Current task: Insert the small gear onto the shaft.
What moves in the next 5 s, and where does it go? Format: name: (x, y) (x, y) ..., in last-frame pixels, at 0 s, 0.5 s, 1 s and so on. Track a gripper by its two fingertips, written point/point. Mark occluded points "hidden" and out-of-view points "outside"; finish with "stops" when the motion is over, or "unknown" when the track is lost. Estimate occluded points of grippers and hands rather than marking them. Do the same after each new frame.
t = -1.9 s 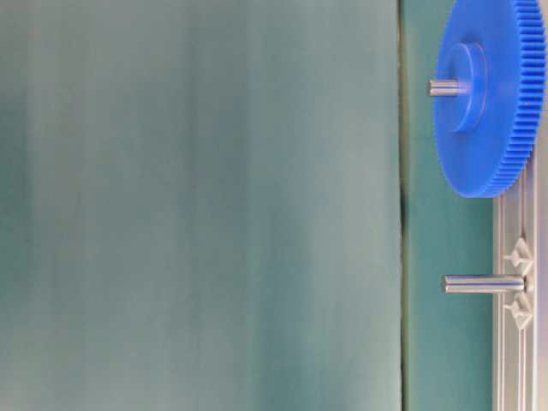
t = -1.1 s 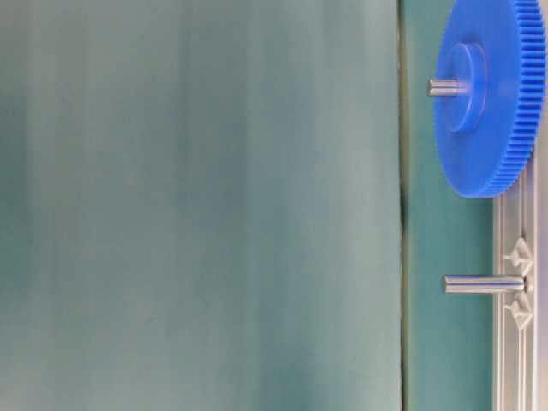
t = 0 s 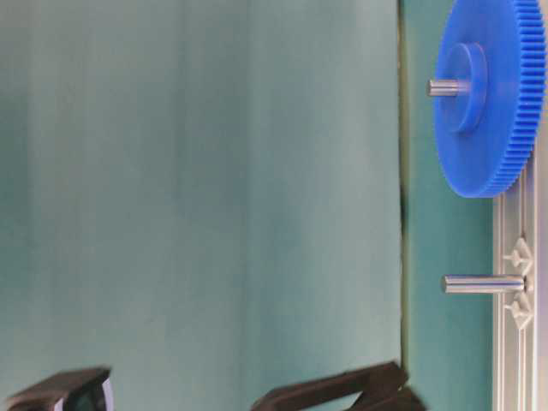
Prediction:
small blue gear: hidden hidden hidden hidden hidden hidden hidden hidden hidden (486, 308) (431, 300)
black robot gripper: (437, 409)/(406, 375) (546, 366)/(500, 334) (546, 360)/(546, 329) outside outside outside outside outside outside (477, 322)/(447, 304) (422, 307)/(396, 292)

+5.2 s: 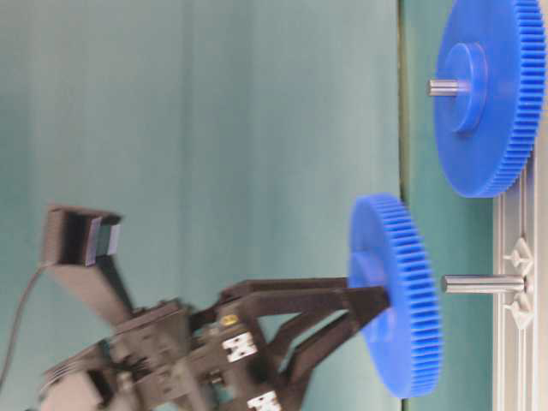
small blue gear: (396, 295) (411, 285) (440, 274) (439, 274) (438, 284) (438, 287) (433, 271) (431, 289) (440, 282) (445, 280) (444, 287)
black robot gripper: (387, 298)/(365, 285) (404, 284)/(382, 277) (435, 269)/(411, 265) (433, 267)/(411, 265) (434, 282)/(411, 275) (434, 283)/(411, 277) (428, 260)/(409, 260) (425, 286)/(404, 282) (436, 277)/(411, 274) (441, 277)/(416, 273) (439, 287)/(416, 280)

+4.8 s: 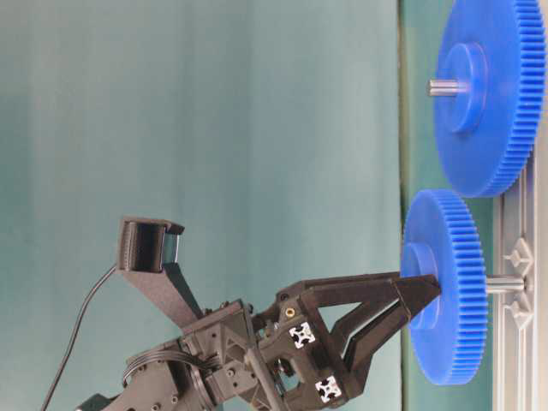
small blue gear: (444, 287) (444, 287) (494, 286) (504, 286) stops
black robot gripper: (439, 287)/(416, 280) (439, 287)/(416, 280) (436, 309)/(408, 300) (409, 336)/(381, 323) (374, 385)/(351, 360) (316, 409)/(298, 404) outside outside outside outside outside

